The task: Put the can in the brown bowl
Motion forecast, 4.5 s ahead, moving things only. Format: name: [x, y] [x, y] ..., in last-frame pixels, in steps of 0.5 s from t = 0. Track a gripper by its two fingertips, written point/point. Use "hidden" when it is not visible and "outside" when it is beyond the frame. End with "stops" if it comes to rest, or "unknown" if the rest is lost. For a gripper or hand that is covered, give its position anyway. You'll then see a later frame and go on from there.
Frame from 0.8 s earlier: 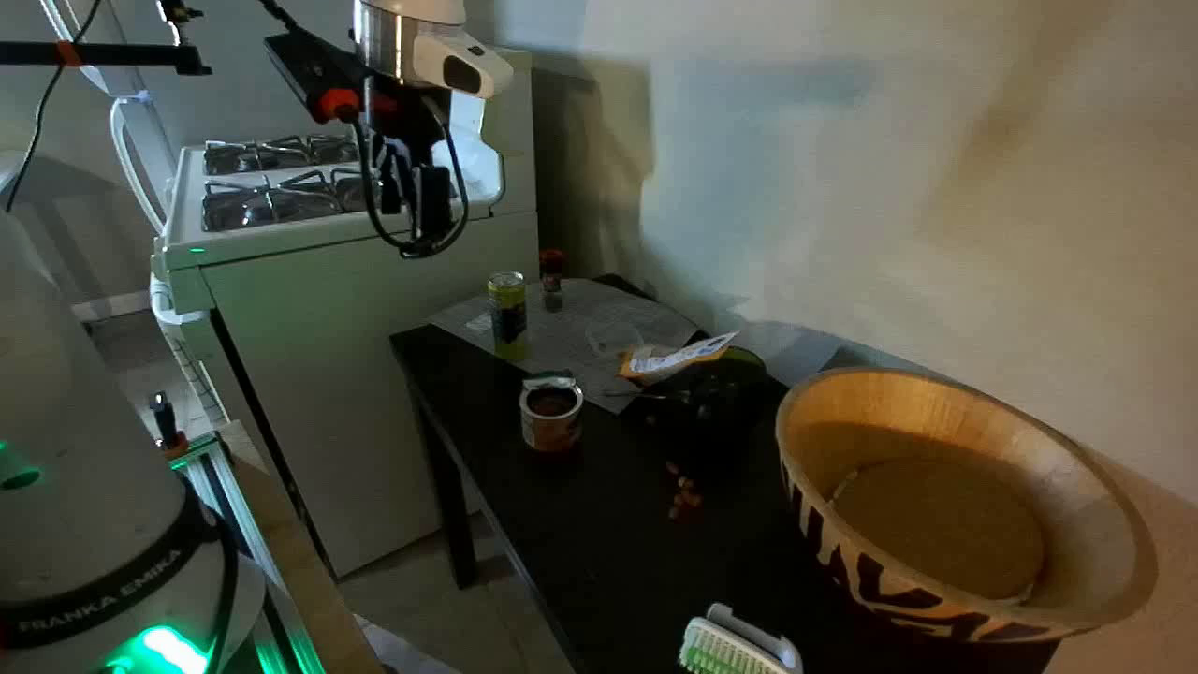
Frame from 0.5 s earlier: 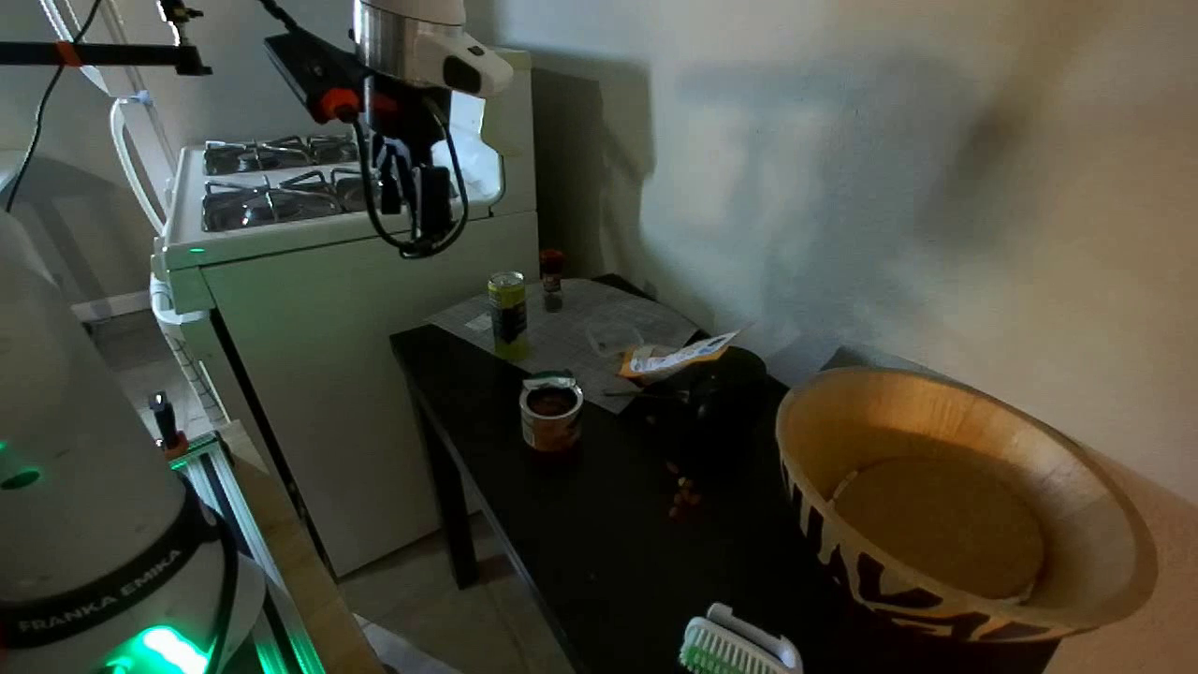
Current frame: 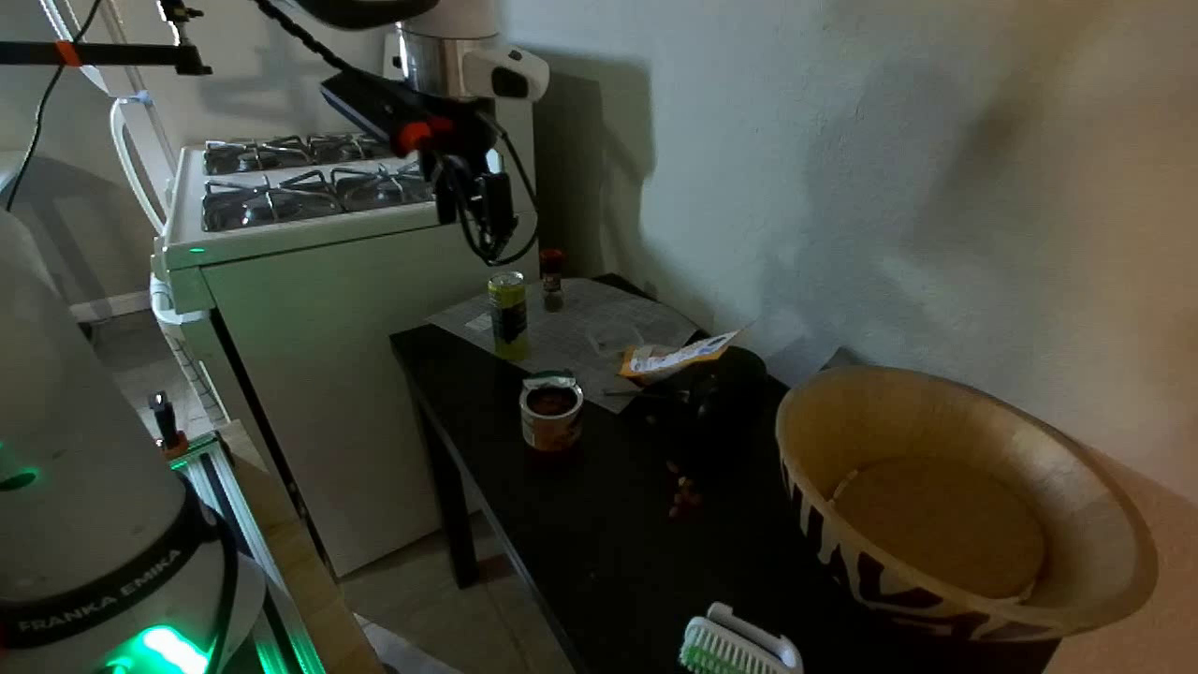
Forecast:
yellow-green drink can: [509, 316] [509, 316] [509, 316] [511, 317] [519, 304] [554, 260] [676, 257] [794, 259] [858, 326] [856, 401]
gripper: [489, 257]/[449, 224] [507, 283]/[458, 263] [527, 273]/[477, 264] [537, 290]/[491, 282] [530, 295]/[498, 289] [568, 215]/[536, 208] [721, 180]/[684, 172] [828, 228]/[787, 213] [901, 311]/[864, 279] [890, 402]/[862, 362]

